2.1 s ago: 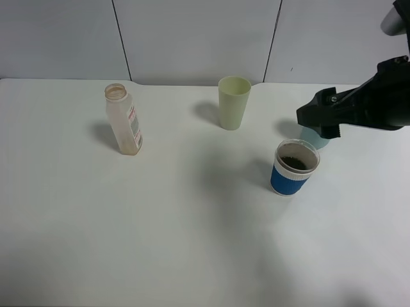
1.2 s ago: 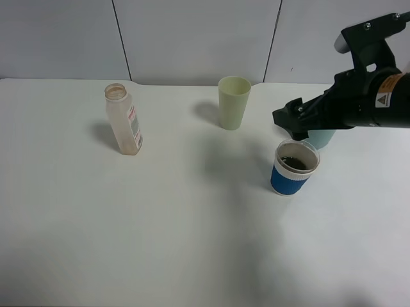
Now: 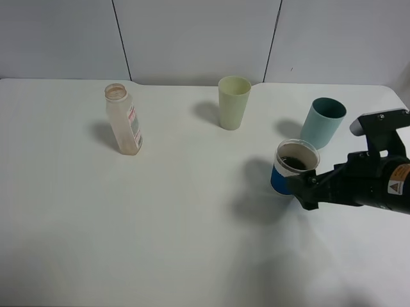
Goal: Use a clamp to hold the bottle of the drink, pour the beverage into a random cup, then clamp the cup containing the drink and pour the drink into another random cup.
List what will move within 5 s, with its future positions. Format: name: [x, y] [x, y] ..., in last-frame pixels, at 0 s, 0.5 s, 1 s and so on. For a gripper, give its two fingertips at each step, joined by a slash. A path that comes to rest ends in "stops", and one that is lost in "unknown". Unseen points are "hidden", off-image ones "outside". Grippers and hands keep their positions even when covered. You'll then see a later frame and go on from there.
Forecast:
clear cup with blue sleeve: [294, 168] [294, 168] [294, 168] [294, 168] [294, 168] [294, 168] [293, 167] [291, 165] [306, 146] [329, 117] [329, 85]
black robot gripper: [286, 183]/[290, 178] [291, 188]/[339, 172] [281, 189]/[327, 171] [276, 195]/[322, 177] [271, 198]/[317, 180] [262, 188]/[309, 171] [266, 182]/[303, 171] [267, 180]/[301, 171] [278, 162]/[313, 153] [296, 134]/[331, 125] [297, 102]/[332, 94]

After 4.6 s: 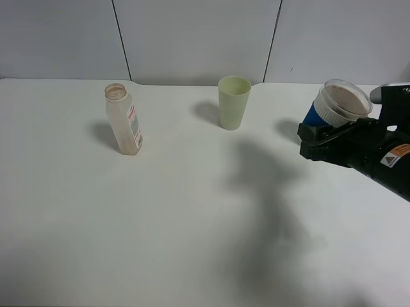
clear cup with blue sleeve: [334, 111] [328, 79] [332, 61] [319, 52] [279, 47] [282, 44] [272, 42] [270, 49] [267, 50] [264, 51] [258, 41]
black robot gripper: [299, 129]/[334, 120] [296, 95]/[331, 88] [300, 76]/[337, 71] [286, 69]/[326, 64] [247, 69]/[288, 60] [249, 67]/[291, 58] [235, 72]/[281, 49] [236, 88]/[279, 49] [236, 92]/[276, 48] [236, 95]/[272, 47] [236, 88]/[266, 34]

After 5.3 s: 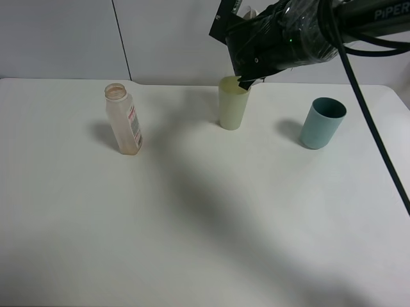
clear cup with blue sleeve: [258, 38] [260, 36] [262, 36] [265, 36] [267, 37] [268, 38] [269, 39] [268, 40] [268, 39] [270, 24] [273, 10]
black robot gripper: [240, 86]/[264, 29] [247, 86]/[264, 27] [253, 86]/[265, 26] [260, 86]/[266, 25] [266, 86]/[266, 24] [272, 86]/[266, 24] [278, 86]/[265, 25] [281, 84]/[262, 26] [286, 76]/[258, 27] [263, 56]/[267, 17] [239, 37]/[277, 7]

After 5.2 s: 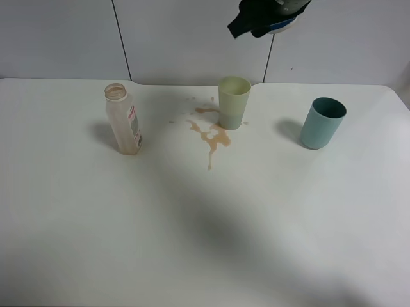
clear cup with blue sleeve: [274, 4] [213, 27] [200, 87] [210, 126] [199, 160] [199, 177] [198, 181] stops
black robot gripper: [229, 29]/[281, 3] [184, 53]/[229, 37] [173, 112]/[218, 100] [184, 150]/[225, 136] [177, 180]/[215, 168] [181, 197]/[216, 184] [182, 201]/[215, 187] [181, 205]/[217, 185] [180, 210]/[220, 182] [179, 209]/[225, 174] [190, 169]/[235, 134]

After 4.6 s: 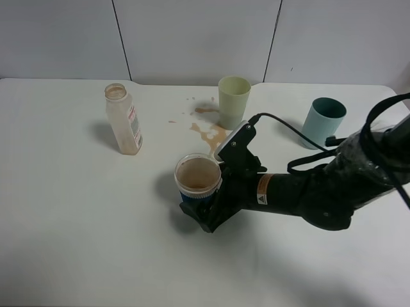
black robot gripper: [180, 205]/[227, 169] [192, 160]/[237, 125] [247, 111]/[300, 75] outside outside outside outside outside outside outside outside

